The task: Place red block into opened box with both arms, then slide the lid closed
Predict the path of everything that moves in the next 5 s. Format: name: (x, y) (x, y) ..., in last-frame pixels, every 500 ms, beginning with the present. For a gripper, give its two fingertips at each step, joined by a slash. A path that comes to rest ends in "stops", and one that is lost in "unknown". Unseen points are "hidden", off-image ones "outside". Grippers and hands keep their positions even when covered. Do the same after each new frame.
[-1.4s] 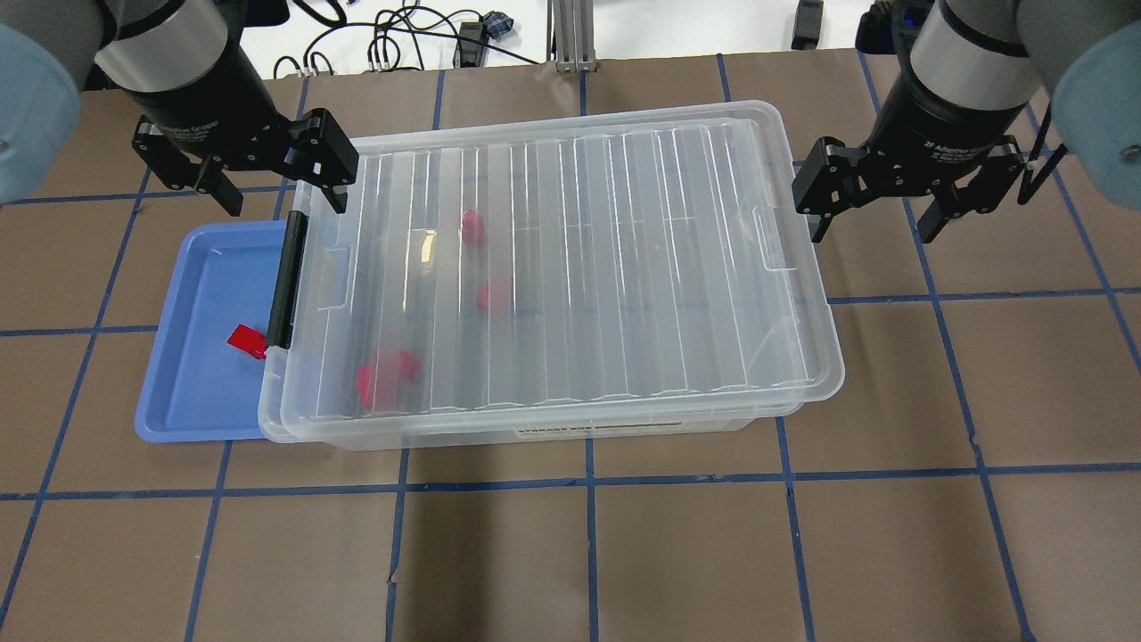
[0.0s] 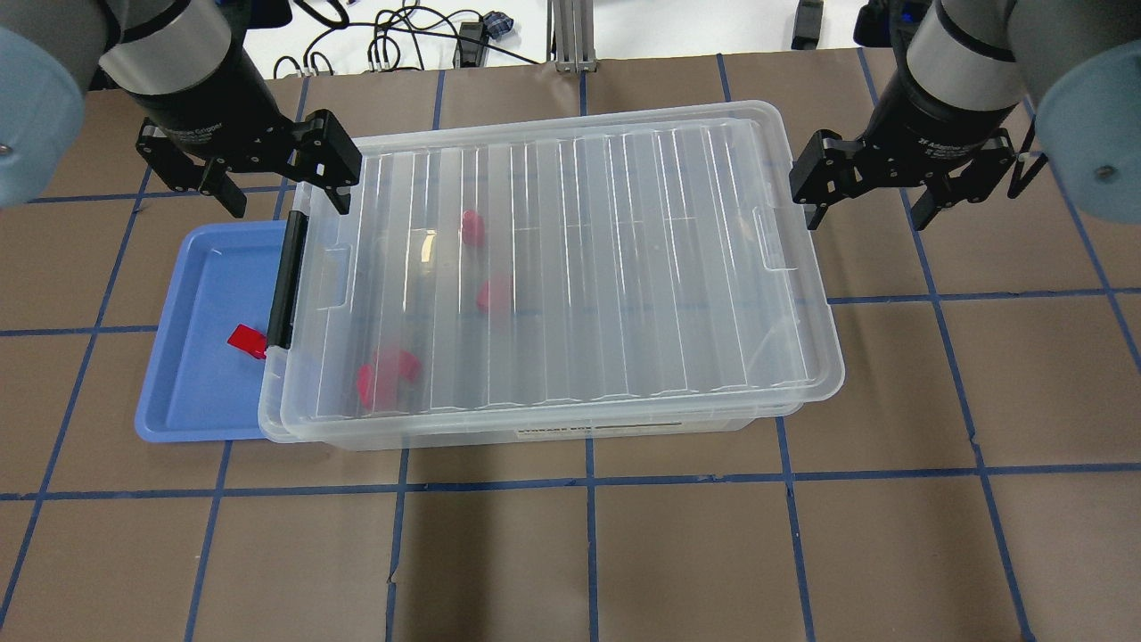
red block: (248, 341) (248, 341) (248, 341) (248, 341) (248, 341) (248, 341) (248, 341) (248, 341) (248, 342) (234, 325) (200, 255)
clear plastic lid: (554, 269) (554, 269) (554, 269) (554, 269) (554, 269) (554, 269) (554, 269) (572, 268) (607, 265) (641, 260) (667, 259)
robot's left gripper: (248, 210)/(343, 206) (246, 209)/(342, 205) (227, 209)/(320, 200) (174, 236)/(256, 215) (165, 270)/(236, 241) (188, 308)/(252, 279) (209, 336)/(268, 302) (219, 355)/(274, 320) (235, 361)/(277, 335) (233, 337)/(254, 325) (193, 267)/(219, 254)
robot's right gripper: (813, 222)/(910, 222) (796, 221)/(884, 223) (785, 213)/(866, 215) (796, 212)/(874, 215) (795, 218)/(872, 223) (788, 223)/(863, 229) (787, 227)/(862, 233) (800, 221)/(875, 228) (838, 214)/(914, 221) (871, 210)/(949, 214) (898, 209)/(976, 212)

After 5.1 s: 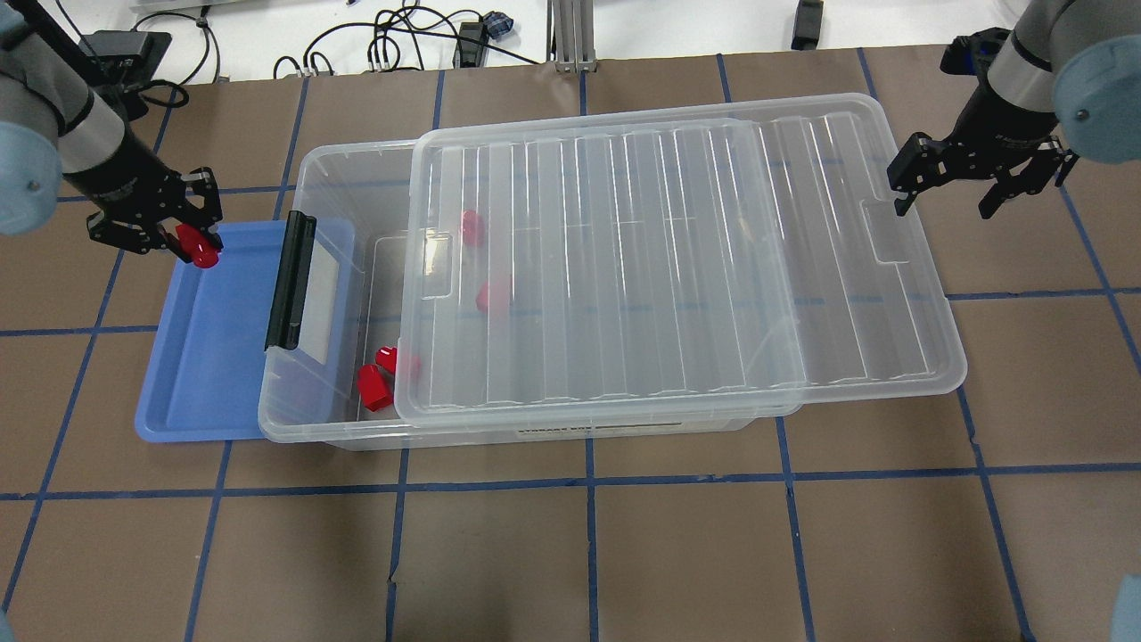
red block: (196, 246) (261, 268) (326, 289) (377, 306) (388, 310) (399, 314) (407, 318) (413, 324) stops
clear plastic lid: (670, 259) (694, 257) (719, 256) (737, 255) stops
robot's left gripper: (196, 258)/(222, 247) (291, 240)/(320, 232) (348, 287)/(375, 284) (374, 313)/(400, 310) (383, 318)/(408, 315) (395, 316)/(419, 313) (400, 321)/(423, 319) (388, 307)/(427, 302) (348, 251)/(417, 243) (298, 204)/(380, 195) (276, 196)/(364, 186)
robot's right gripper: (903, 209)/(981, 212) (942, 209)/(1019, 210) (965, 211)/(1043, 211) (970, 209)/(1049, 208) (973, 209)/(1052, 206) (979, 199)/(1059, 196) (981, 194)/(1062, 191) (977, 200)/(1057, 198) (976, 198)/(1057, 196) (979, 199)/(1060, 196) (993, 202)/(1074, 201)

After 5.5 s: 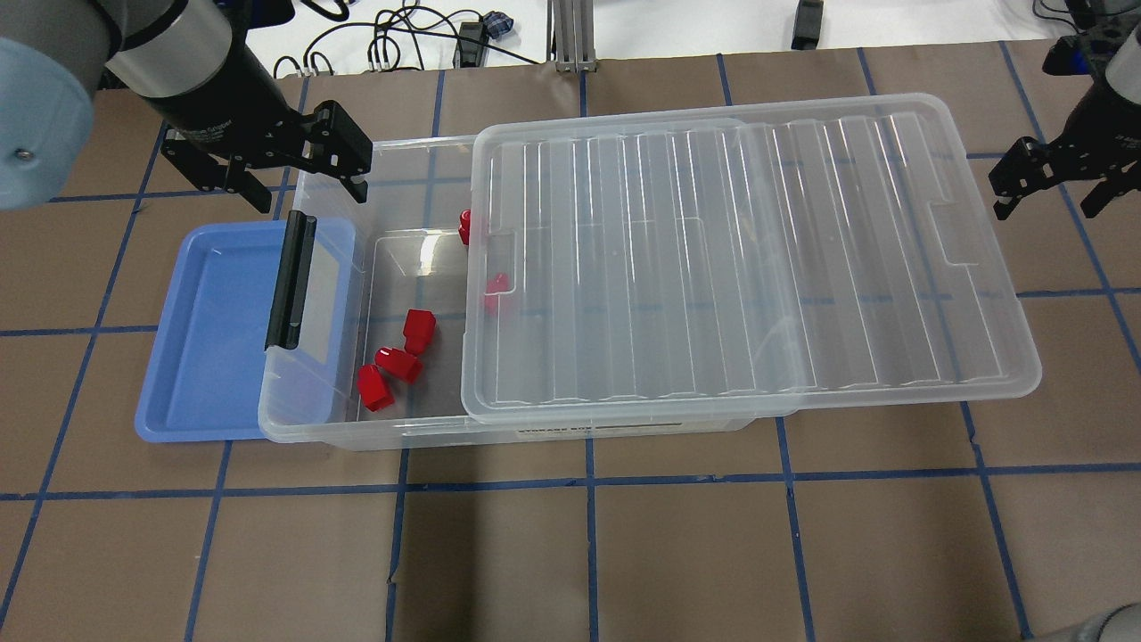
clear plastic lid: (742, 255) (742, 255) (734, 255) (701, 258) (657, 260) (609, 265) (572, 268) (558, 269) stops
robot's left gripper: (273, 205)/(361, 195) (267, 212)/(356, 202) (266, 213)/(356, 202) (266, 212)/(355, 201) (266, 212)/(355, 201) (266, 212)/(356, 202) (264, 211)/(354, 201) (262, 213)/(353, 202) (248, 211)/(340, 203) stops
robot's right gripper: (1002, 212)/(1083, 210) (994, 219)/(1075, 218) (989, 221)/(1070, 219) (956, 216)/(1037, 216) (911, 212)/(992, 214) (863, 211)/(943, 214) (826, 214)/(905, 218) (816, 213)/(894, 218) (821, 201)/(901, 206) (853, 174)/(949, 182) (819, 201)/(921, 211)

